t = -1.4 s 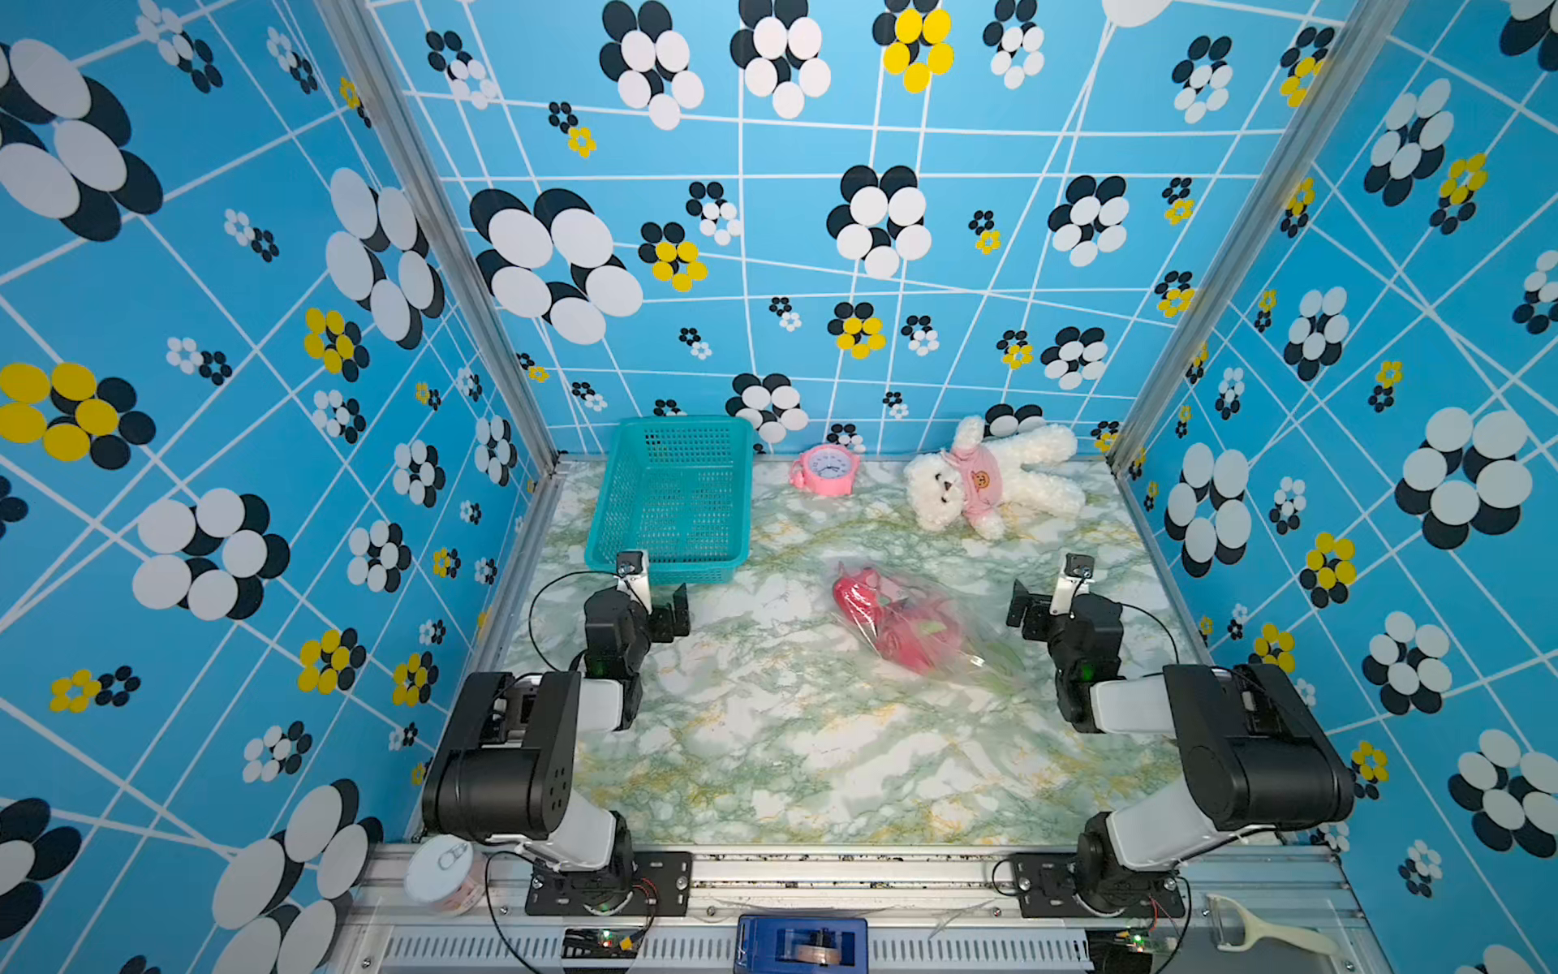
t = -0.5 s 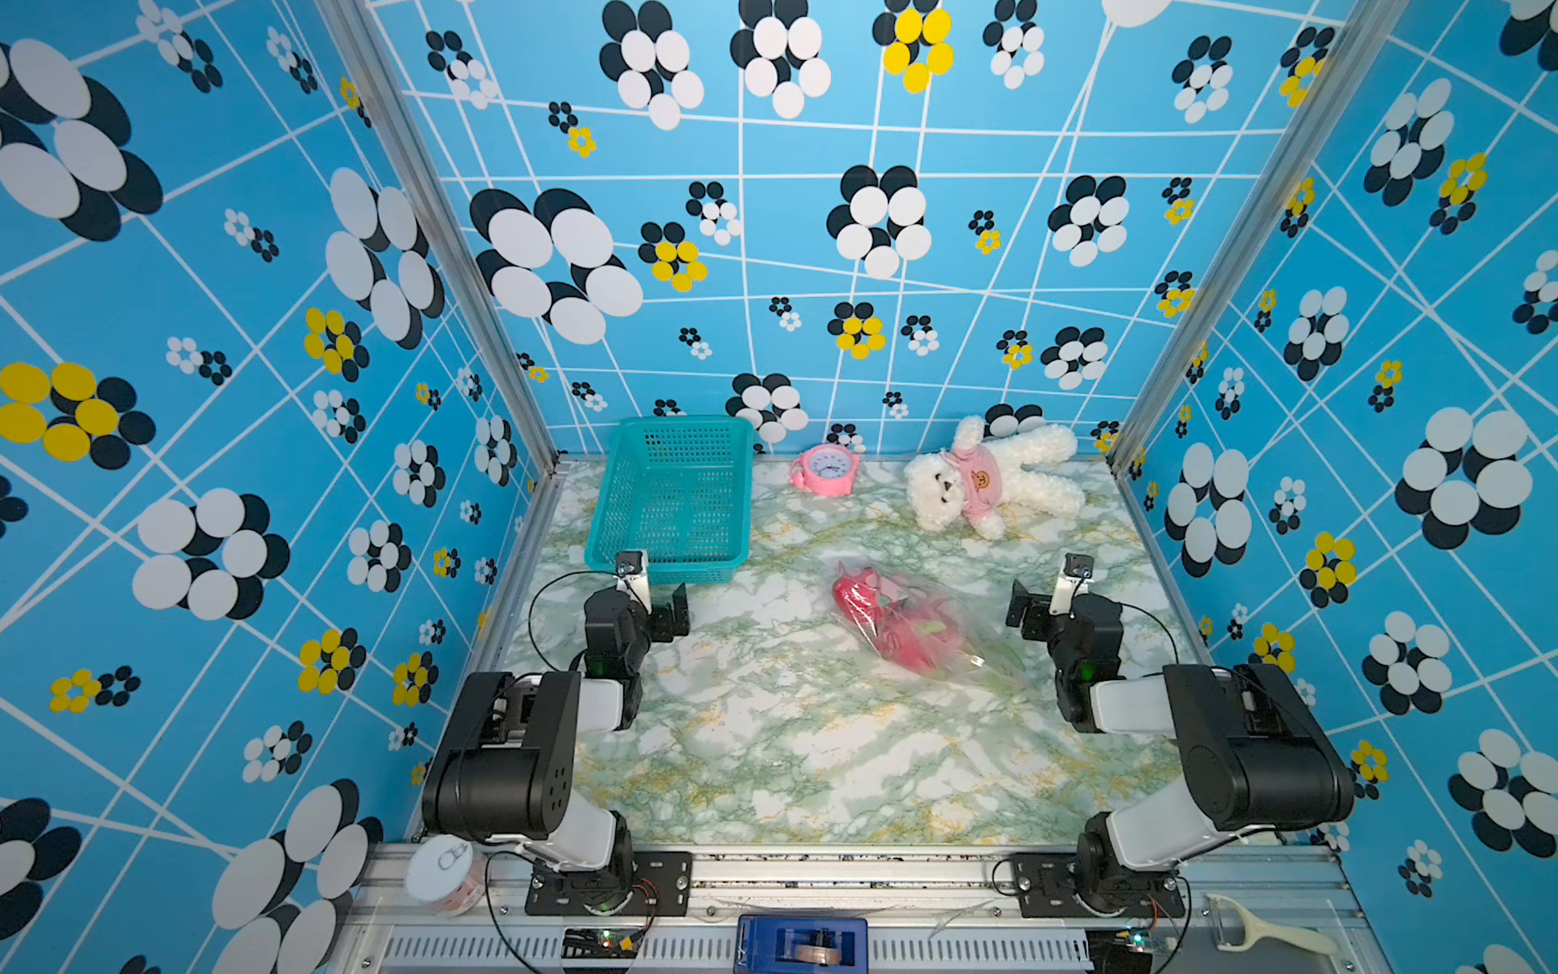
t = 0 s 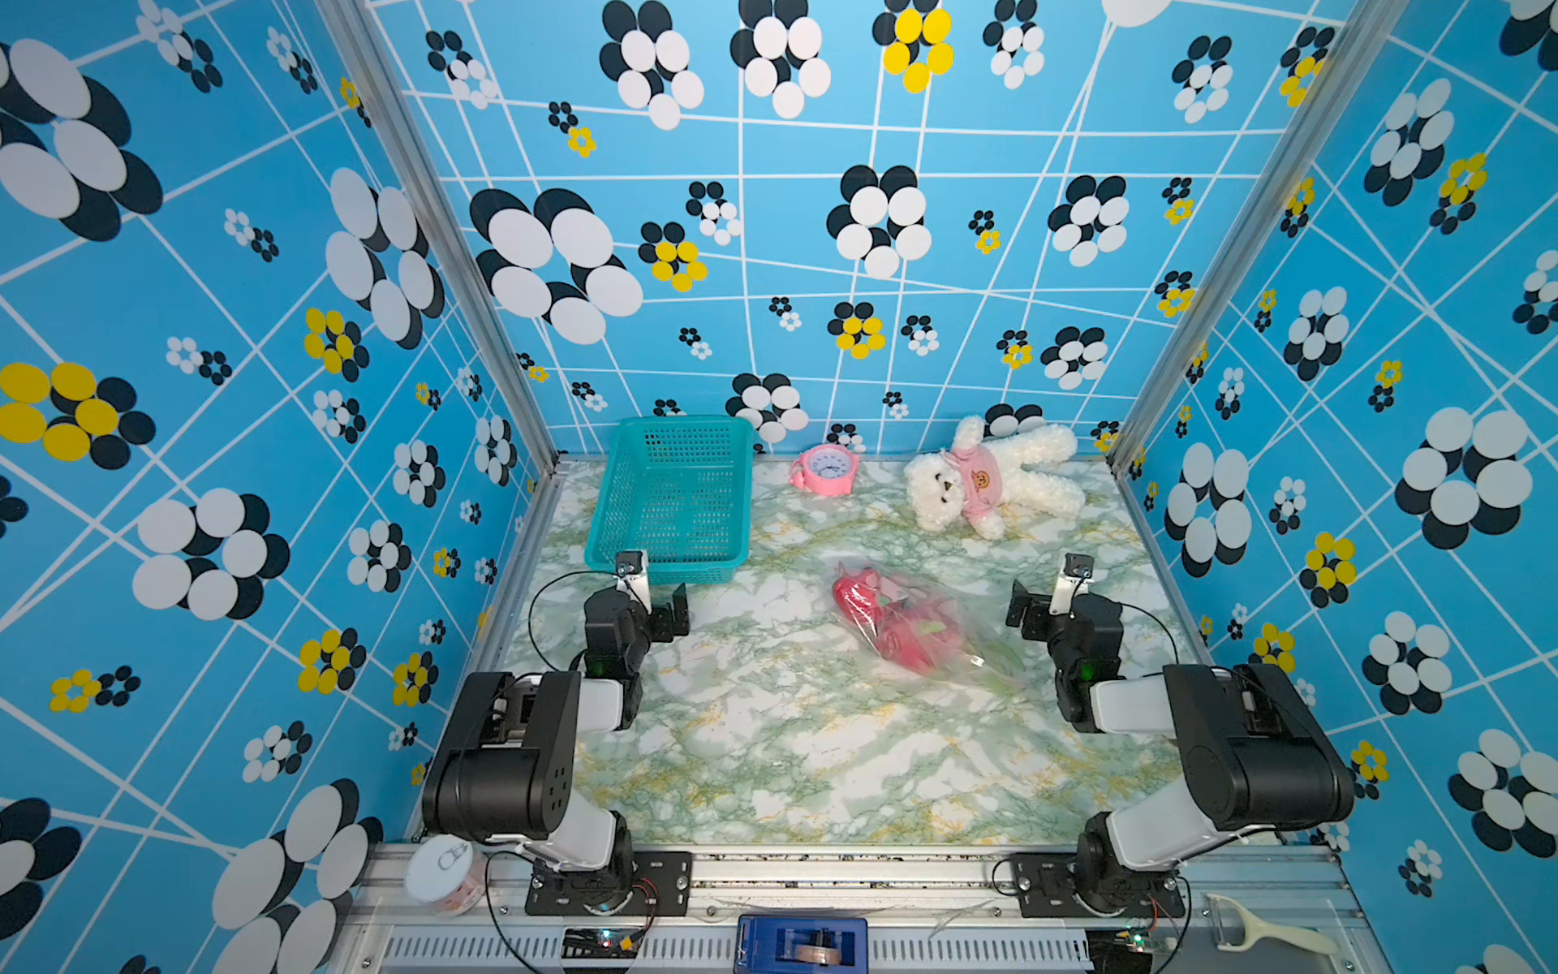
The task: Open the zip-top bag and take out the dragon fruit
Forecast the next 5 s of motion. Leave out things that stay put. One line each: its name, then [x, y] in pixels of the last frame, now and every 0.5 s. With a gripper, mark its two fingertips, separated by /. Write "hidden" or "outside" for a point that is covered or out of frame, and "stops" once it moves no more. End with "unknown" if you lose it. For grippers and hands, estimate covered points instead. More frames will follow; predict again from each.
clear zip-top bag: [910, 626] [910, 626] [910, 626] [910, 626] [910, 626] [910, 626] [913, 630] [925, 653] [937, 676] [937, 692] [935, 692]
large dragon fruit: [918, 636] [918, 636] [918, 636] [918, 636] [918, 636] [918, 636] [921, 641] [936, 666] [950, 691] [952, 709] [947, 711]
small dragon fruit: [859, 599] [859, 599] [859, 599] [859, 599] hidden hidden hidden hidden hidden [864, 716] [859, 713]
robot's left gripper: [625, 583]/[680, 585] [622, 557]/[682, 555] [683, 540]/[748, 561] [816, 585]/[854, 648] [859, 586]/[886, 651] [875, 584]/[898, 644] [885, 586]/[905, 641] [890, 585]/[909, 633] [893, 559]/[906, 601] [898, 579]/[905, 610] [906, 606]/[907, 611]
robot's right gripper: [1017, 584]/[1076, 590] [1034, 572]/[1096, 584] [1070, 562]/[1117, 568] [1007, 688]/[1033, 663] [989, 709]/[1004, 678] [984, 674]/[995, 655] [980, 662]/[986, 650] [974, 644]/[975, 643] [952, 600]/[952, 599] [947, 630]/[946, 629] [942, 634]/[942, 633]

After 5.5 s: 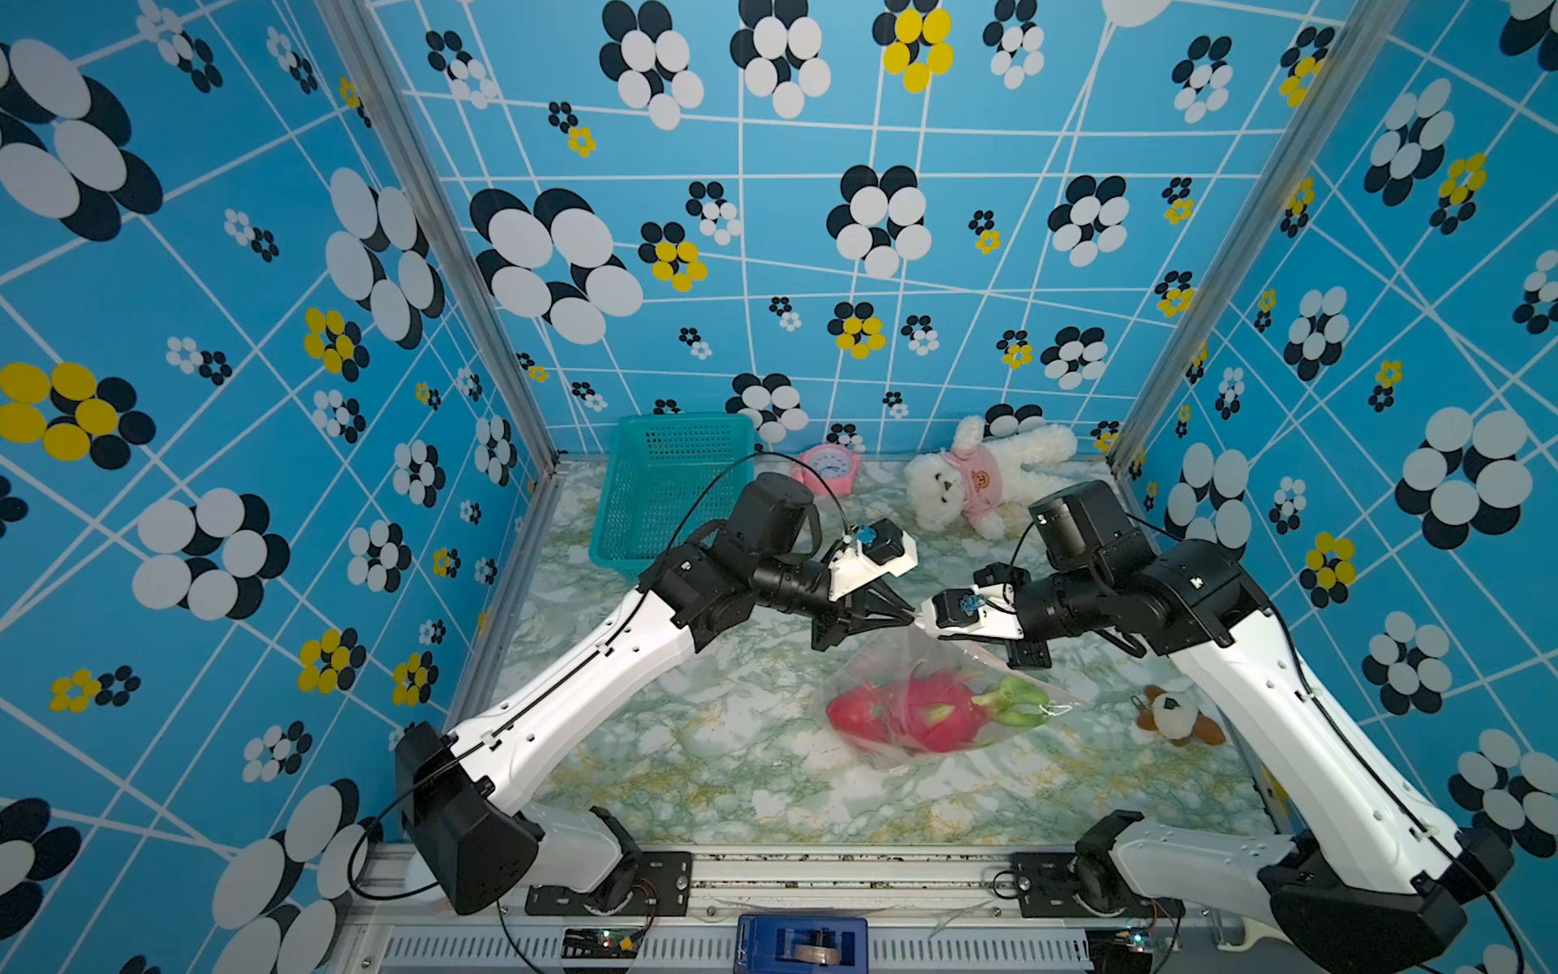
clear zip-top bag: [935, 692] [935, 692] [928, 691] [920, 689] [913, 686] [886, 672] [860, 662] [852, 664] [850, 665] [845, 673] [835, 684]
large dragon fruit: [947, 711] [947, 711] [946, 704] [944, 696] [937, 691] [911, 687] [875, 683] [862, 686] [858, 685] [861, 695] [854, 706]
small dragon fruit: [859, 713] [859, 713] [860, 714] [862, 716] [856, 714] [826, 708] [801, 696] [794, 698] [791, 695] [787, 705] [772, 713]
robot's left gripper: [910, 611]/[911, 619] [911, 619]/[911, 619] [910, 614]/[910, 614] [910, 613]/[910, 613] [906, 610]/[906, 611] [869, 587]/[869, 588] [812, 570]/[813, 570] [798, 573]/[798, 573] [796, 572]/[797, 572] [806, 591]/[807, 591] [813, 604]/[813, 604]
robot's right gripper: [941, 637]/[941, 636] [941, 639]/[941, 638] [931, 641]/[930, 613] [915, 620]/[916, 606] [916, 617]/[916, 610] [922, 617]/[922, 610] [938, 641]/[939, 634] [959, 664]/[960, 658] [966, 675]/[966, 668] [963, 679]/[964, 672] [957, 698]/[960, 669]

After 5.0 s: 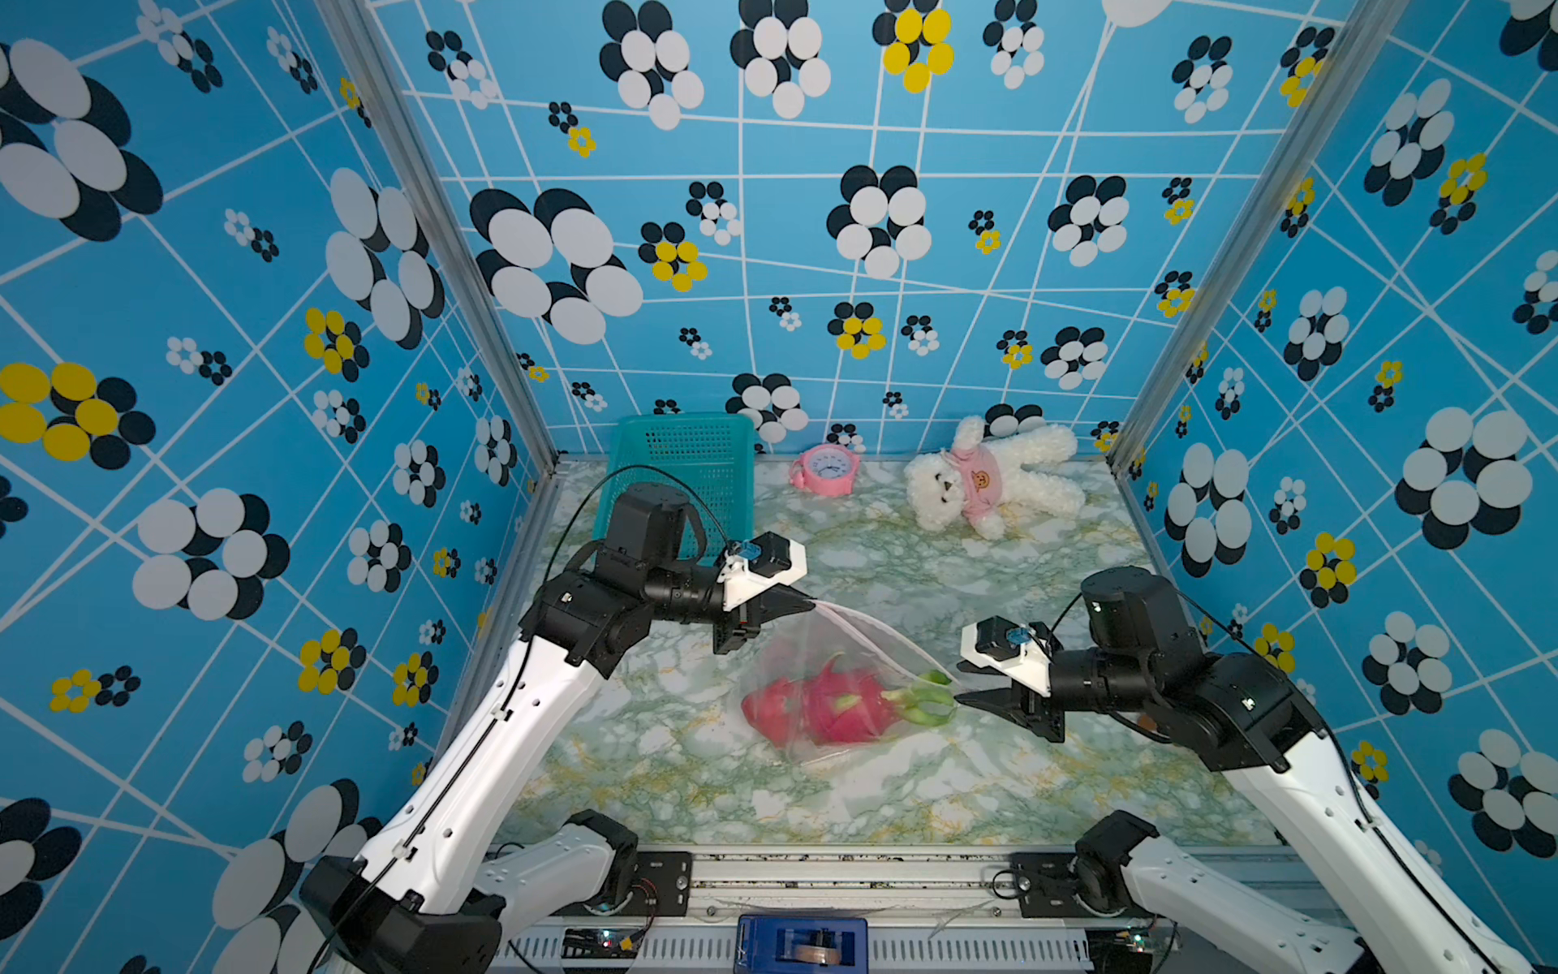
clear zip-top bag: [835, 684] [833, 679] [836, 678] [846, 664] [913, 616] [902, 602] [897, 601] [872, 597] [771, 616] [789, 648] [802, 654]
large dragon fruit: [854, 706] [850, 692] [855, 694] [865, 690] [913, 628] [899, 625] [892, 626] [869, 622] [764, 637] [794, 667] [805, 667]
small dragon fruit: [772, 713] [769, 705] [772, 717] [780, 701] [916, 625] [922, 630] [919, 636] [898, 636] [707, 625] [728, 655] [737, 660]
robot's left gripper: [813, 604]/[813, 604] [814, 604]/[814, 605] [814, 606]/[814, 607] [851, 577]/[851, 578] [898, 509]/[899, 517] [833, 511]/[862, 547] [844, 557]/[874, 575] [841, 556]/[841, 556] [814, 544]/[814, 544] [847, 583]/[847, 583] [867, 583]/[868, 583]
robot's right gripper: [957, 698]/[960, 669] [923, 645]/[930, 615] [900, 631]/[906, 611] [874, 618]/[874, 617] [907, 565]/[907, 565] [893, 562]/[894, 562] [889, 561]/[890, 561] [880, 560]/[880, 560] [860, 553]/[860, 553] [891, 600]/[908, 599] [890, 612]/[909, 615]

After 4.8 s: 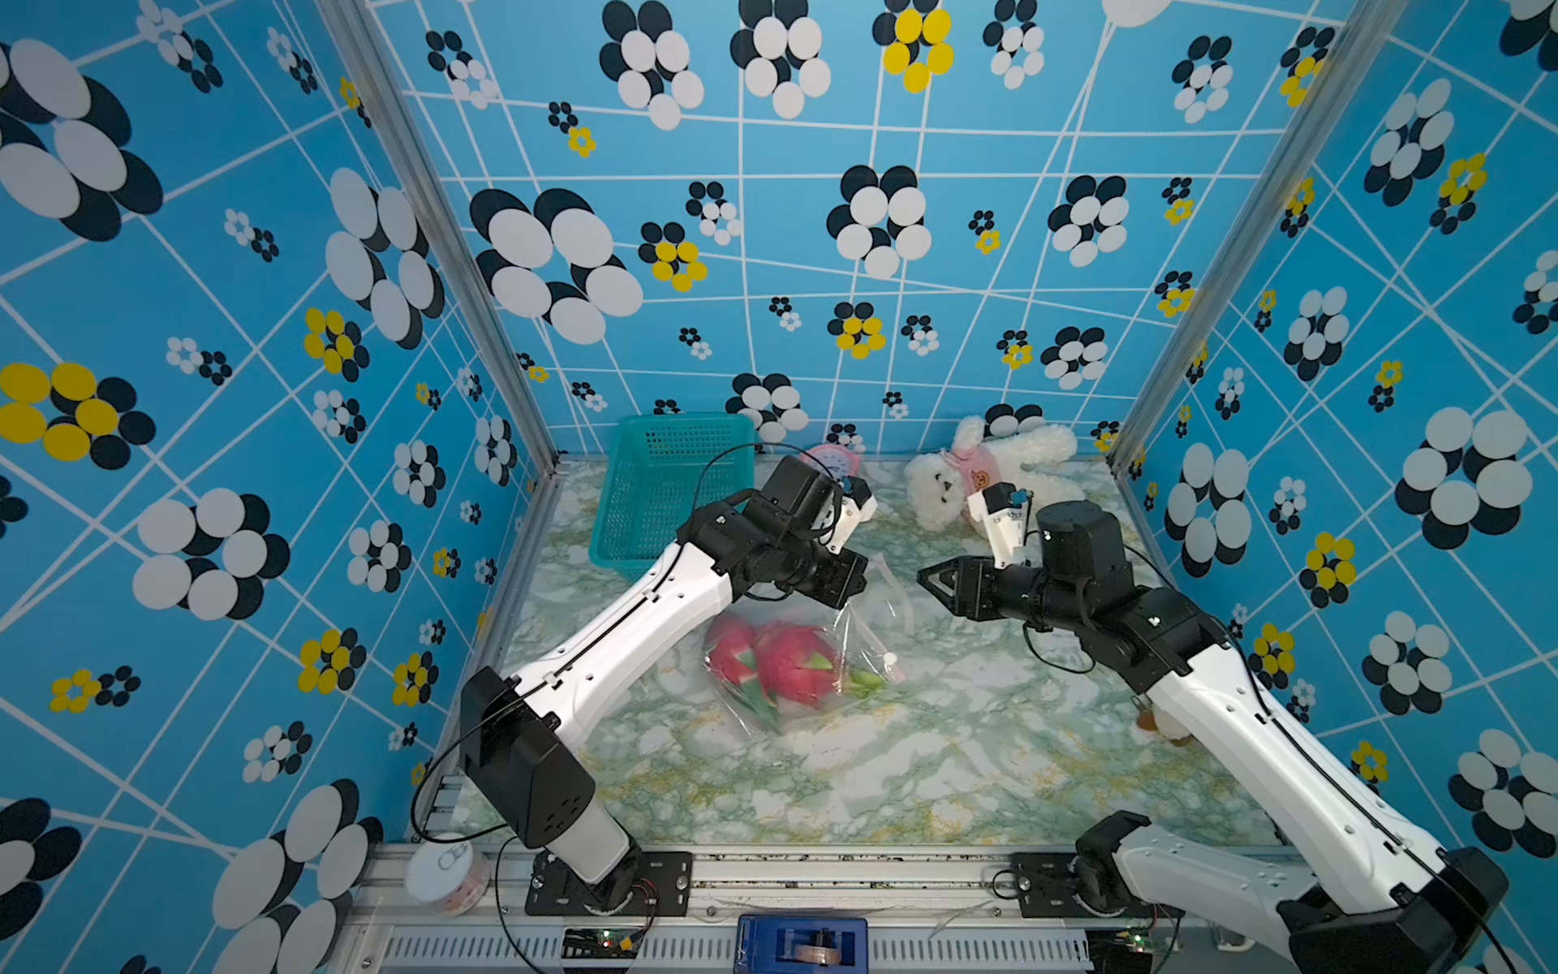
clear zip-top bag: [803, 650] [801, 658] [804, 677] [807, 694] [808, 696] [809, 694] [814, 682] [815, 674] stops
large dragon fruit: [803, 665] [807, 669] [811, 684] [813, 698] [814, 699] [817, 697] [826, 689] [837, 677] [837, 677] [842, 668] [868, 662]
small dragon fruit: [735, 660] [739, 660] [744, 664] [753, 667] [762, 665] [765, 660] [766, 651] stops
robot's left gripper: [865, 581]/[865, 581] [874, 588]/[874, 588] [878, 596]/[903, 605] [796, 663]/[813, 667] [787, 706]/[797, 707] [783, 696]/[790, 696] [753, 681]/[755, 681] [743, 669]/[778, 673] [734, 705]/[766, 699] [748, 693]/[749, 693] [715, 686]/[715, 686]
robot's right gripper: [918, 577]/[939, 577] [875, 629]/[893, 633] [863, 704]/[882, 711] [841, 720]/[861, 725] [833, 744]/[853, 744] [848, 743]/[851, 743] [865, 717]/[865, 717] [884, 696]/[885, 696] [882, 698]/[883, 698] [881, 695]/[882, 695] [910, 669]/[910, 669]

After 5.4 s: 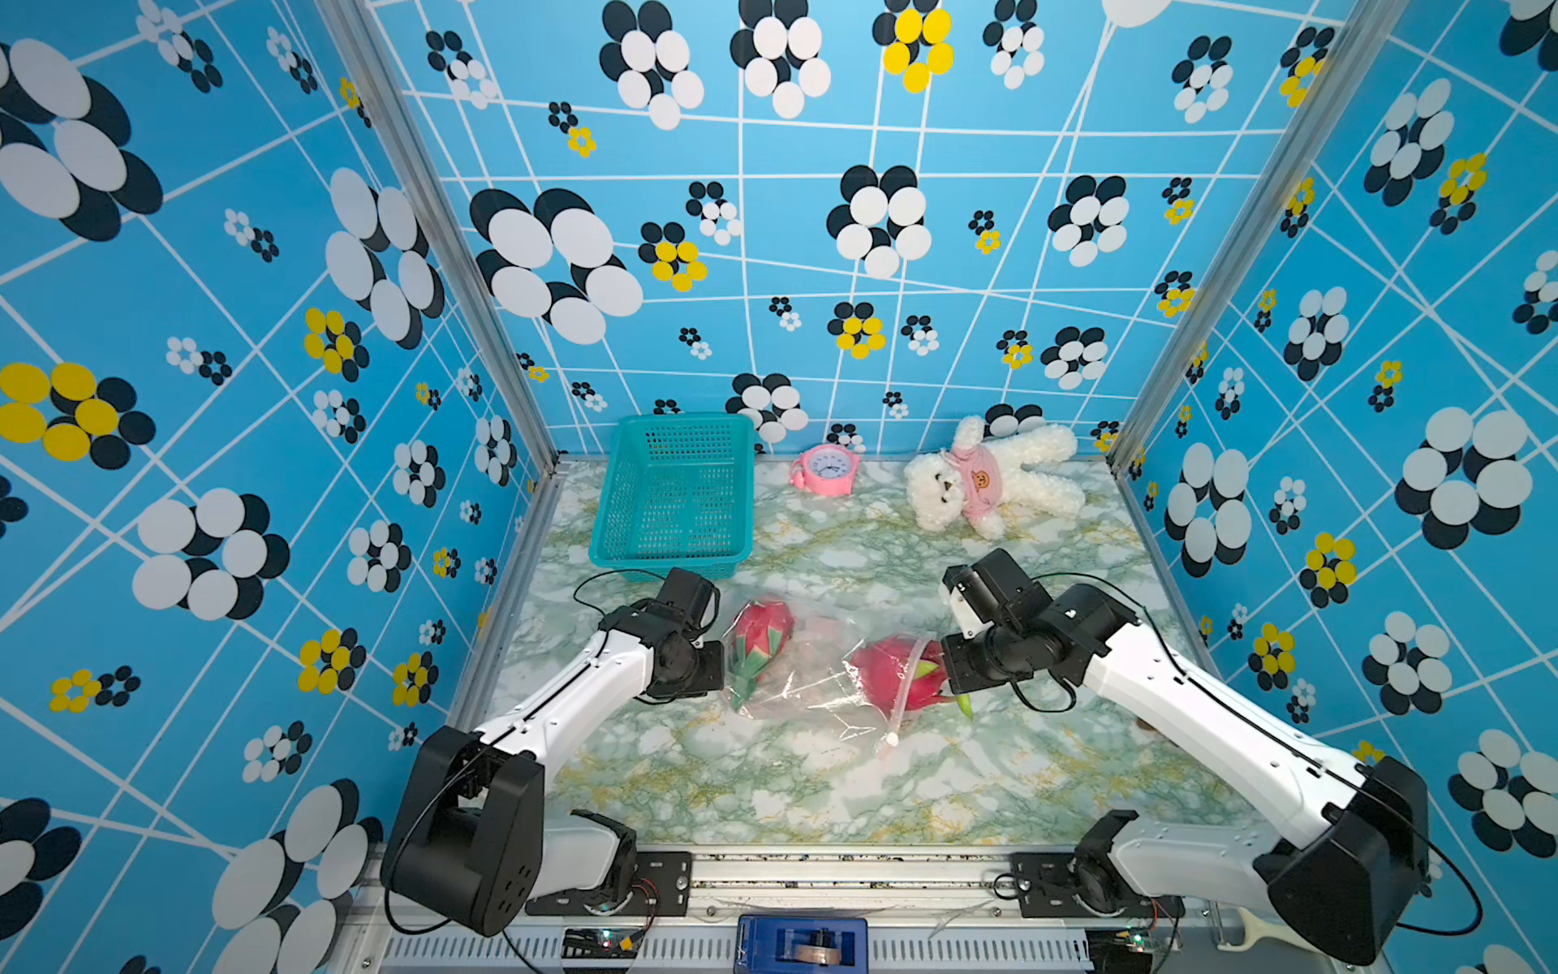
large dragon fruit: [903, 674] [960, 648] [942, 604] [861, 552] [832, 554] [812, 552] [817, 570] [815, 568] [771, 542] [699, 501] [684, 497]
robot's left gripper: [708, 677]/[708, 677] [707, 670]/[707, 670] [704, 633]/[742, 627] [737, 557]/[795, 568] [785, 501]/[836, 520] [799, 497]/[830, 506] [809, 496]/[832, 505] [826, 502]/[827, 502] [794, 475]/[794, 475] [709, 441]/[709, 441] [686, 440]/[687, 440]
robot's right gripper: [952, 670]/[953, 670] [1017, 634]/[1018, 634] [978, 567]/[978, 566] [890, 512]/[890, 511] [859, 524]/[860, 523] [850, 532]/[851, 532] [853, 535]/[853, 535] [855, 536]/[856, 535] [843, 544]/[878, 517] [898, 557]/[941, 534] [965, 577]/[1009, 574]

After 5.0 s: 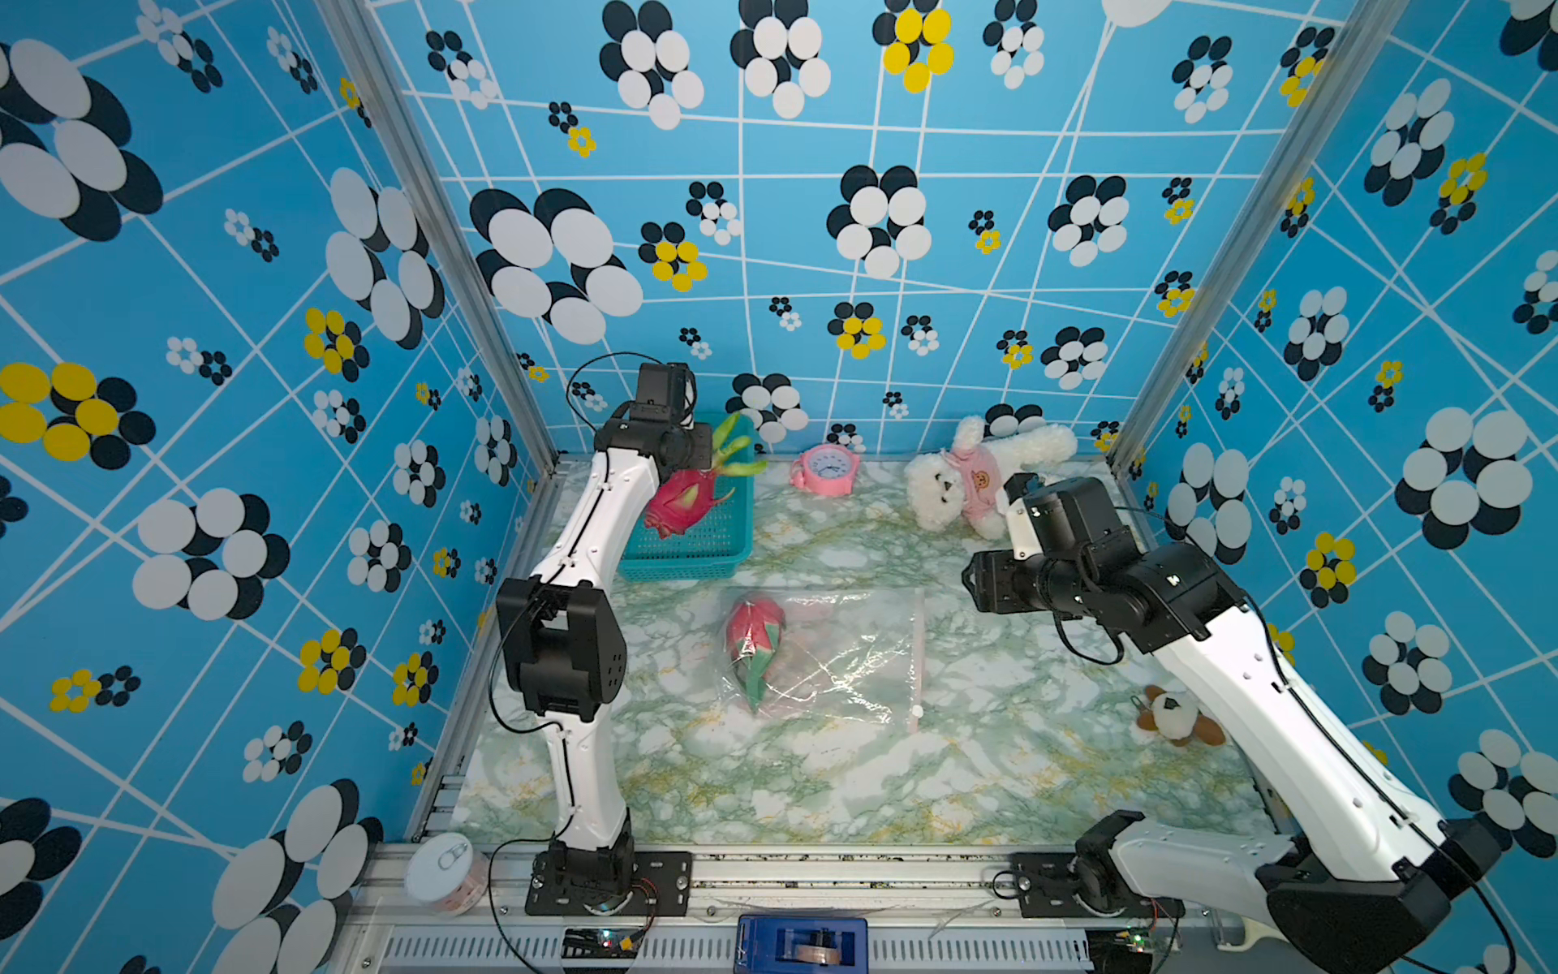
clear zip-top bag: [825, 655] [825, 655] [825, 655] [825, 655] [825, 654] [823, 653] [812, 653] [798, 652] [793, 654] stops
robot's left gripper: [686, 440]/[687, 440] [676, 463]/[693, 462] [662, 453]/[702, 446] [704, 566]/[742, 561] [707, 625]/[743, 614] [708, 642]/[739, 629] [709, 656]/[730, 646] [719, 654]/[720, 654] [722, 630]/[722, 630] stops
robot's right gripper: [965, 577]/[1009, 574] [963, 590]/[1004, 595] [946, 616]/[974, 627] [941, 666]/[949, 674] [906, 654]/[914, 663] [882, 655]/[892, 666] [860, 661]/[873, 677] [824, 651]/[838, 665] [838, 666]/[854, 679] [869, 672]/[885, 687] [834, 652]/[841, 659]

